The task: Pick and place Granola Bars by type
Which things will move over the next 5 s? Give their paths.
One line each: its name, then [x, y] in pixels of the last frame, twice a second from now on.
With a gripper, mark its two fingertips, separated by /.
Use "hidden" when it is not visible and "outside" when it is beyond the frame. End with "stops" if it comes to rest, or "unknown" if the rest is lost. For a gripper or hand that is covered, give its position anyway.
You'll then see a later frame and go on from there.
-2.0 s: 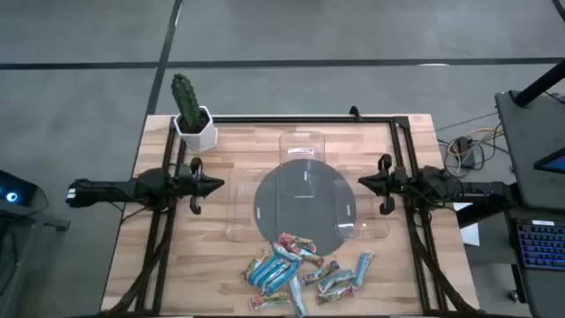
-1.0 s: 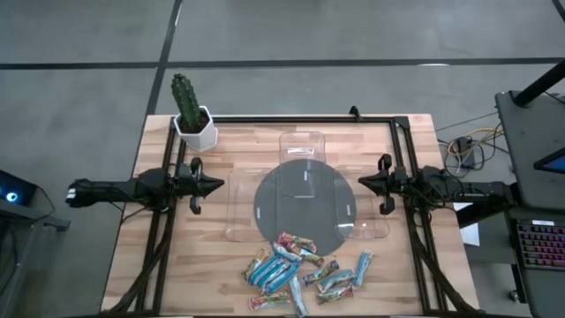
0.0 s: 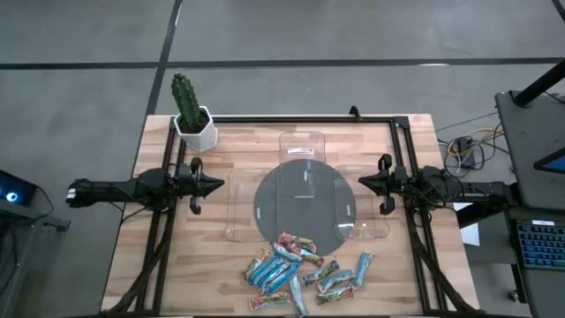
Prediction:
robot's left gripper: [226, 185]/[226, 185] [226, 183]/[226, 183] [209, 163]/[209, 163] [181, 136]/[181, 136] [222, 144]/[222, 144] [233, 152]/[233, 152] [229, 177]/[229, 177] [231, 193]/[231, 193] [235, 205]/[235, 205] [231, 196]/[231, 196] [231, 195]/[231, 195]
robot's right gripper: [358, 180]/[358, 180] [358, 178]/[358, 178] [371, 159]/[371, 159] [409, 130]/[409, 130] [385, 125]/[385, 125] [341, 142]/[341, 142] [326, 171]/[326, 171] [318, 192]/[318, 192] [324, 213]/[324, 213] [316, 225]/[316, 224] [298, 238]/[298, 237]

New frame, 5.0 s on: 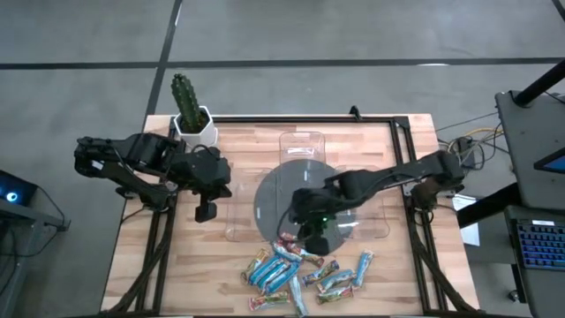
robot's left gripper: [231, 195]/[231, 195] [230, 195]/[230, 195] [229, 195]/[229, 195] [229, 195]/[229, 195] [230, 193]/[230, 193] [236, 179]/[236, 179] [230, 170]/[230, 170] [235, 177]/[235, 177] [251, 177]/[251, 177] [264, 178]/[264, 178] [272, 184]/[272, 184]
robot's right gripper: [298, 238]/[298, 237] [295, 242]/[295, 239] [291, 236]/[292, 225] [299, 238]/[301, 227] [298, 239]/[300, 228] [293, 204]/[293, 193] [342, 170]/[340, 159] [372, 161]/[370, 151] [387, 156]/[386, 146] [408, 158]/[406, 149] [409, 164]/[408, 155]

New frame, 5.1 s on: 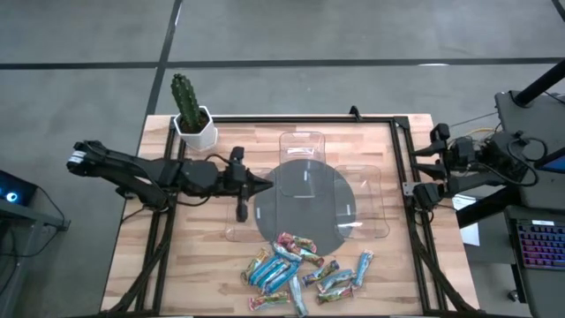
robot's left gripper: [273, 183]/[273, 183] [280, 187]/[280, 187] [282, 186]/[282, 186] [282, 185]/[282, 185] [282, 185]/[282, 185] [283, 183]/[283, 183] [285, 179]/[285, 179] stops
robot's right gripper: [409, 164]/[408, 156] [406, 166]/[405, 158] [406, 166]/[405, 158] [406, 166]/[405, 158] [406, 166]/[405, 158] [406, 166]/[405, 158] [398, 161]/[397, 153] [362, 169]/[361, 162] [335, 178]/[334, 172] [320, 178]/[320, 172] [314, 179]/[314, 176]

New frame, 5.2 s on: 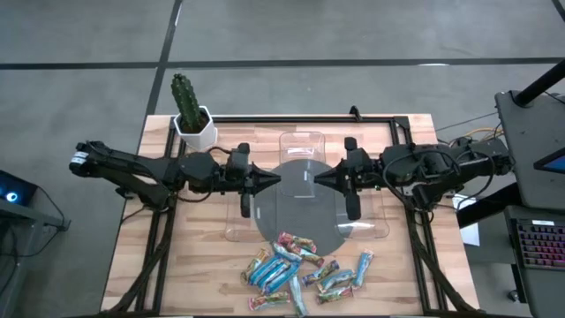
robot's left gripper: [279, 177]/[279, 177] [261, 178]/[261, 178] [256, 176]/[256, 176] [255, 177]/[255, 177] [250, 181]/[250, 181] [244, 177]/[244, 177] stops
robot's right gripper: [315, 179]/[315, 178] [316, 185]/[316, 185] [308, 197]/[309, 189] [290, 225]/[294, 213] [294, 242]/[299, 227] [300, 241]/[304, 227] [300, 248]/[303, 235] [299, 247]/[302, 235] [301, 247]/[304, 235] [301, 244]/[303, 240] [301, 241]/[302, 241]

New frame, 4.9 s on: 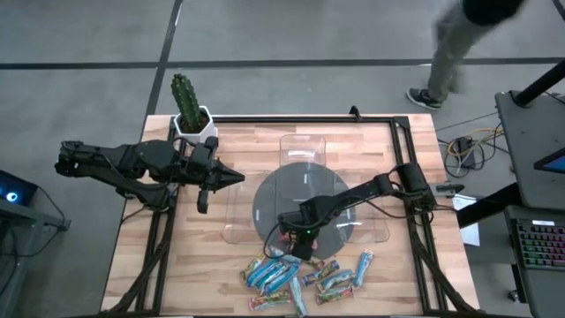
pink and green granola bar: [298, 240] [295, 221] [269, 198] [249, 184] [248, 184] [249, 182] [257, 201] stops
robot's left gripper: [244, 178]/[244, 178] [244, 178]/[244, 178] [243, 176]/[243, 176] [218, 162]/[218, 162] [189, 153]/[189, 153] [190, 153]/[190, 153] [190, 153]/[190, 153] [190, 153]/[190, 153] [210, 162]/[210, 162] [227, 175]/[227, 175] [235, 172]/[235, 172]
robot's right gripper: [302, 242]/[302, 241] [298, 231]/[299, 231] [275, 194]/[275, 194] [253, 199]/[254, 198] [255, 193]/[255, 193] [255, 191]/[256, 189] [254, 191]/[257, 186] [255, 186]/[257, 181] [268, 225]/[270, 219] [306, 200]/[310, 192] [364, 179]/[365, 174]

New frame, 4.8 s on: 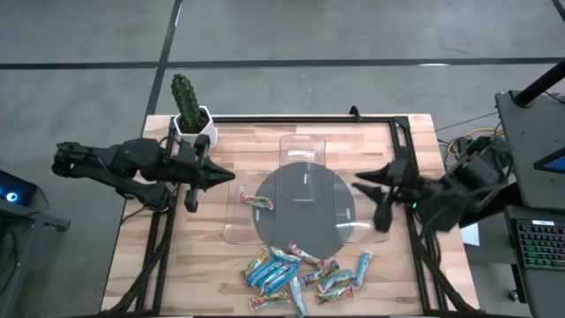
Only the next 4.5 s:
robot's left gripper: [234, 175]/[234, 175] [243, 171]/[243, 171] [268, 176]/[268, 176] [285, 169]/[285, 169] [303, 191]/[303, 191] [310, 209]/[310, 209] [309, 231]/[309, 231] [306, 244]/[306, 244] [295, 243]/[293, 250] [288, 244]/[285, 254]
robot's right gripper: [353, 182]/[356, 176] [381, 188]/[380, 184] [398, 177]/[397, 174] [411, 165]/[409, 162] [411, 164]/[409, 161] [409, 164]/[408, 161] [403, 162]/[402, 159] stops

